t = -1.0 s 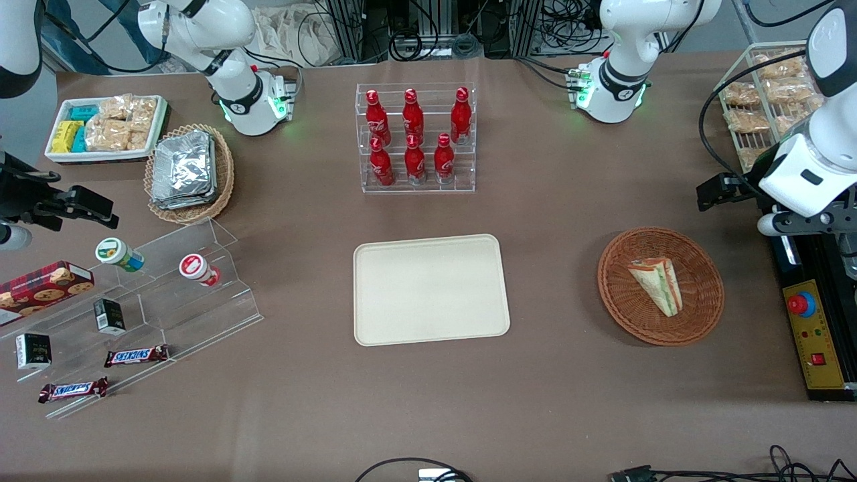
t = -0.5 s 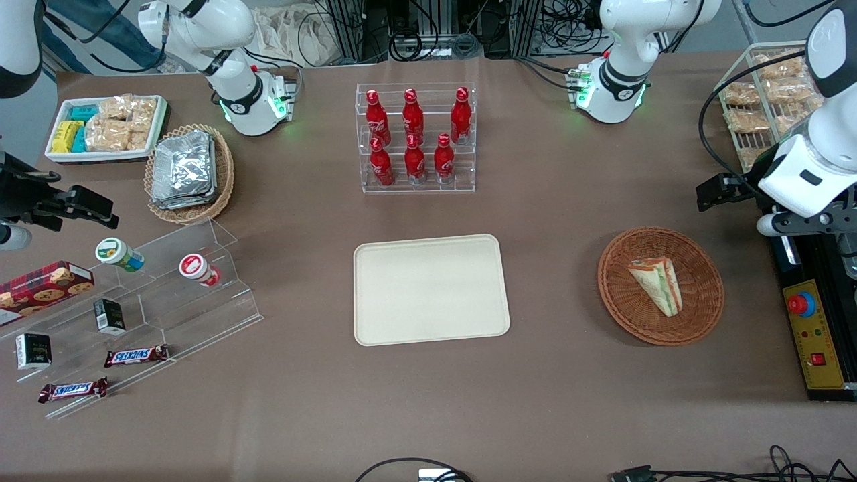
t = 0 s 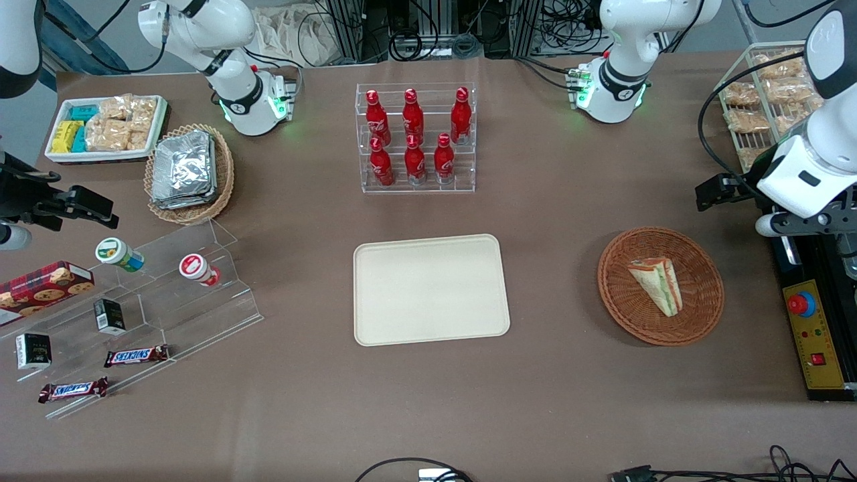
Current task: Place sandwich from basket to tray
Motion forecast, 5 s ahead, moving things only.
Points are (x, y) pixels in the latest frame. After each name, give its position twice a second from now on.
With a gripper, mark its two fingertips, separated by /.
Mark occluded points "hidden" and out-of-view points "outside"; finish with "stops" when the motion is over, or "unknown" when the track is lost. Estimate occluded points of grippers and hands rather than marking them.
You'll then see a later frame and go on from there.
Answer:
triangular sandwich: (657, 284) (657, 284) (657, 284) (657, 284) (657, 284) (658, 283) (660, 280) (661, 277) (606, 275) (536, 278) (505, 282)
gripper: (700, 207)/(754, 203) (696, 212)/(748, 209) (672, 248)/(716, 237) (667, 271)/(704, 258) (653, 281)/(687, 268) (644, 285)/(677, 272) (647, 282)/(663, 276) (655, 274)/(663, 272) (602, 269)/(610, 268) (528, 273)/(536, 273) (482, 269)/(488, 270)

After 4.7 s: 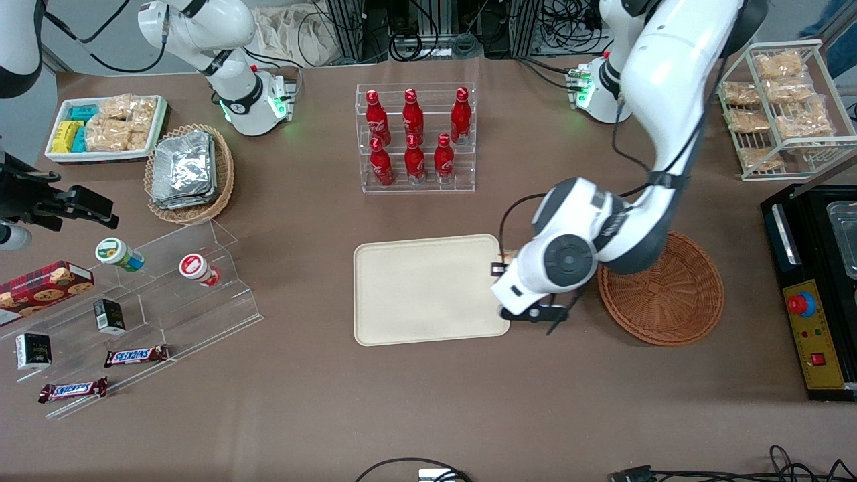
triangular sandwich: (514, 280) (502, 282) (489, 285) stops
gripper: (511, 273)/(518, 273) (479, 271)/(486, 271) (480, 276)/(495, 277) (473, 280)/(500, 282) (503, 281)/(546, 282) (630, 234)/(685, 232) (701, 208)/(761, 205) (693, 207)/(750, 205) (698, 202)/(754, 199) (719, 199)/(777, 199) (719, 199)/(777, 200)

